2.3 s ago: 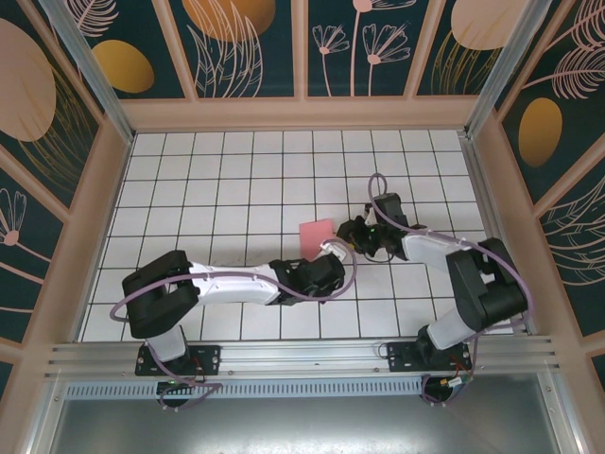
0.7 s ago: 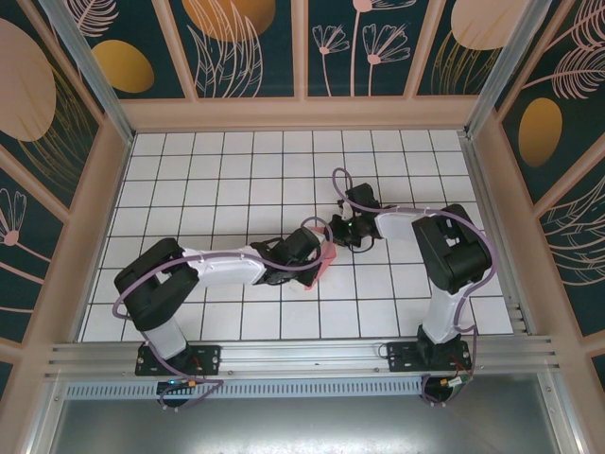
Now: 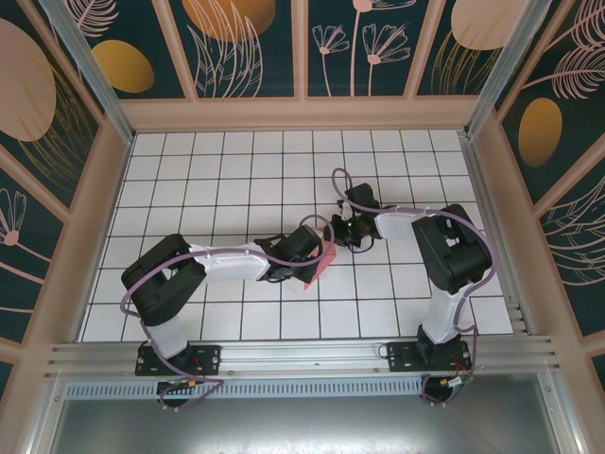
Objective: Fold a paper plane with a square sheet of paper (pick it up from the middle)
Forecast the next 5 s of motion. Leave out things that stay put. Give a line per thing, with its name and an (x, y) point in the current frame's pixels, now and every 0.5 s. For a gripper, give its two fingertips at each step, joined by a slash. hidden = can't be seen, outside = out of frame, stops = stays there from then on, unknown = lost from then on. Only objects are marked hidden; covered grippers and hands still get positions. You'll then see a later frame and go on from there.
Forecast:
robot's right gripper: (324, 238)/(326, 239) (324, 238)/(326, 239) (324, 238)/(326, 239) (331, 221)/(335, 223) (341, 242)/(344, 243) (328, 234)/(331, 235) (329, 235)/(331, 236) (331, 231)/(333, 232) (334, 262)/(334, 262) (315, 279)/(316, 280) (311, 280)/(312, 281)

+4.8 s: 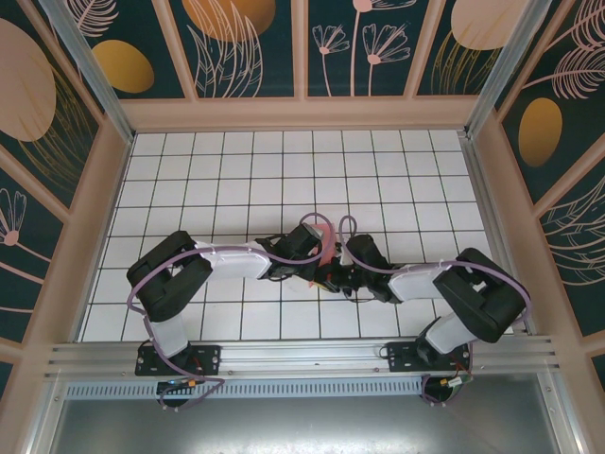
robot's right gripper: (312, 279)/(312, 279) (312, 283)/(312, 284) (310, 281)/(310, 282) (310, 285)/(310, 285) (317, 275)/(318, 275) (316, 275)/(316, 275) (318, 273)/(319, 273) (321, 263)/(321, 263) (323, 261)/(324, 262) (329, 255)/(330, 256) (334, 246)/(334, 246)

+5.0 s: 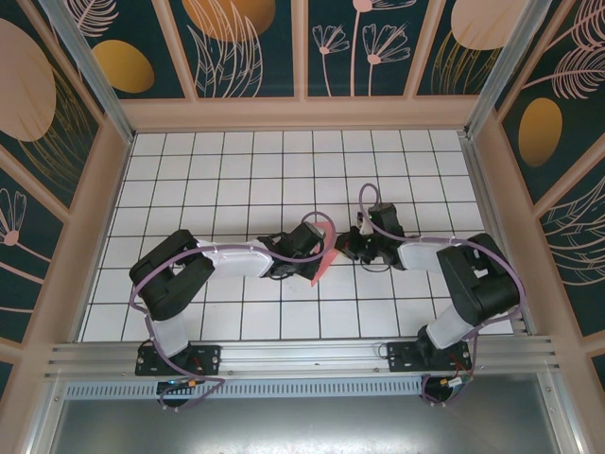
robot's left gripper: (311, 263)/(312, 263) (311, 263)/(312, 263) (311, 263)/(312, 263) (311, 263)/(312, 263) (311, 263)/(312, 263) (307, 260)/(313, 263) (309, 254)/(311, 255) (307, 257)/(308, 257) (307, 257)/(308, 257) (304, 246)/(310, 248) (325, 264)/(327, 265)
robot's right gripper: (334, 246)/(334, 247) (335, 250)/(336, 250) (335, 242)/(336, 243) (337, 248)/(338, 249) (327, 246)/(328, 246) (329, 254)/(330, 254) (329, 254)/(330, 254) (329, 251)/(330, 251) (326, 255)/(327, 256) stops

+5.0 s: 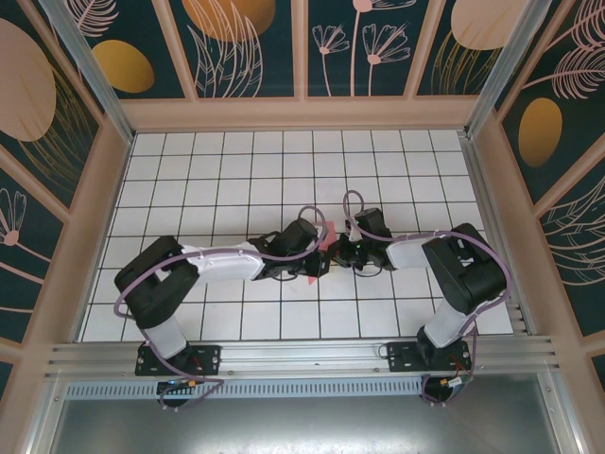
robot's left gripper: (325, 265)/(327, 265) (322, 274)/(324, 274) (316, 276)/(317, 276) (313, 281)/(315, 281) (303, 287)/(305, 286) (324, 263)/(326, 263) (316, 274)/(318, 273) stops
robot's right gripper: (326, 256)/(327, 256) (326, 256)/(327, 256) (326, 256)/(327, 256) (326, 256)/(327, 256) (327, 255)/(327, 255) (327, 255)/(327, 255) (327, 254)/(328, 254) (323, 249)/(323, 250) (330, 251)/(330, 251) (331, 242)/(332, 242) (325, 256)/(325, 257)

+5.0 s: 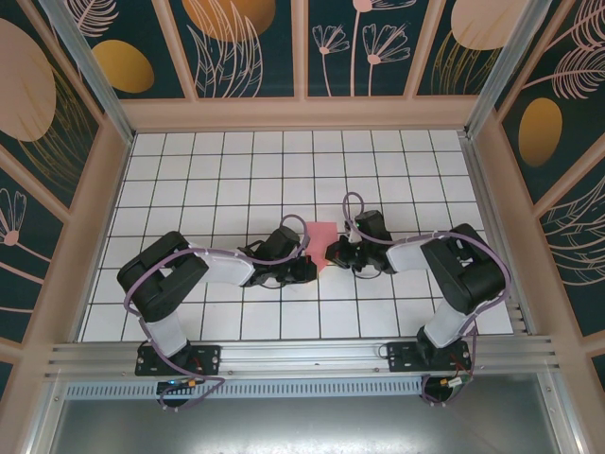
robot's left gripper: (315, 275)/(316, 275) (310, 279)/(311, 279) (303, 286)/(305, 286) (315, 270)/(318, 270) (301, 287)/(303, 287) (288, 264)/(291, 263) (269, 254)/(276, 253) (256, 248)/(264, 247) (273, 245)/(283, 244) (312, 240)/(318, 239) (313, 247)/(319, 247)
robot's right gripper: (325, 256)/(325, 257) (324, 256)/(325, 256) (325, 256)/(325, 256) (325, 255)/(325, 256) (325, 255)/(325, 255) (324, 256)/(325, 256) (325, 250)/(325, 251) (328, 248)/(328, 248) (329, 242)/(329, 242) (339, 239)/(344, 243) (336, 248)/(343, 253)

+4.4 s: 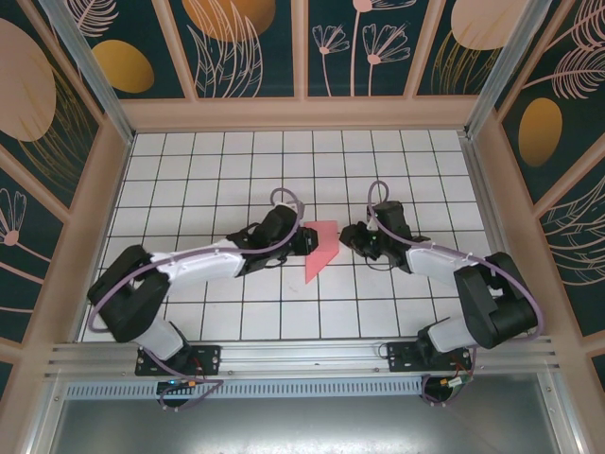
robot's left gripper: (308, 238)/(315, 238) (313, 245)/(319, 245) (314, 246)/(320, 246) (317, 242)/(324, 242) (313, 249)/(318, 249) (310, 252)/(314, 252) (304, 250)/(311, 250) (293, 253)/(301, 253) (292, 262)/(302, 261) (296, 264)/(299, 264) (296, 269)/(298, 269)
robot's right gripper: (340, 237)/(345, 240) (337, 246)/(344, 251) (330, 243)/(336, 249) (335, 239)/(343, 245) (335, 243)/(343, 250) (330, 245)/(337, 252) (324, 248)/(330, 252) (319, 251)/(322, 253) (317, 258)/(318, 259) stops

